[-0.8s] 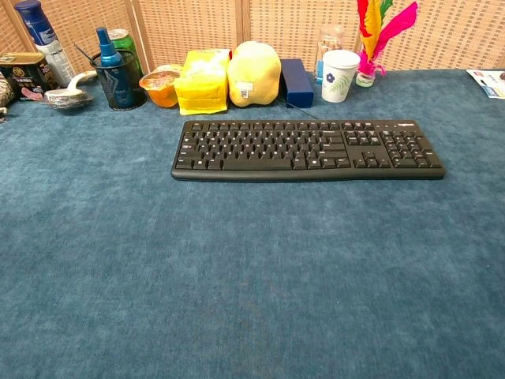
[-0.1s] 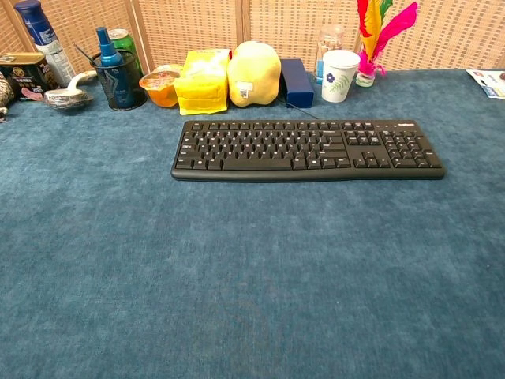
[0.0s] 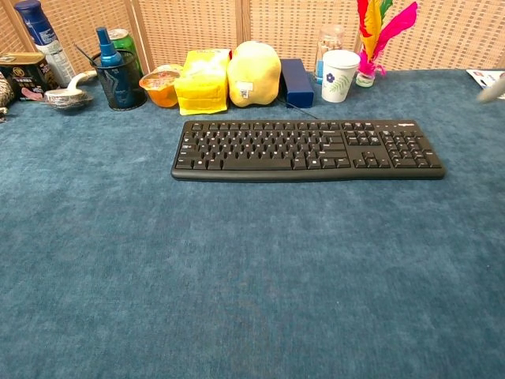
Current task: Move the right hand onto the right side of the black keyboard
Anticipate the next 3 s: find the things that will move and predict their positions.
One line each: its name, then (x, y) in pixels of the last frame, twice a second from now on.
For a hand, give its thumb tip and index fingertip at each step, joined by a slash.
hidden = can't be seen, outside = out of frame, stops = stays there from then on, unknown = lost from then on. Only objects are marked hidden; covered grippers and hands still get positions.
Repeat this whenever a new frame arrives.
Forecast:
right white robot hand: (503, 109)/(480, 99) (443, 132)/(400, 125) (406, 149)/(362, 145) (394, 159)/(356, 157) (396, 161)/(360, 160) (395, 162)/(361, 162) (398, 140)/(364, 139)

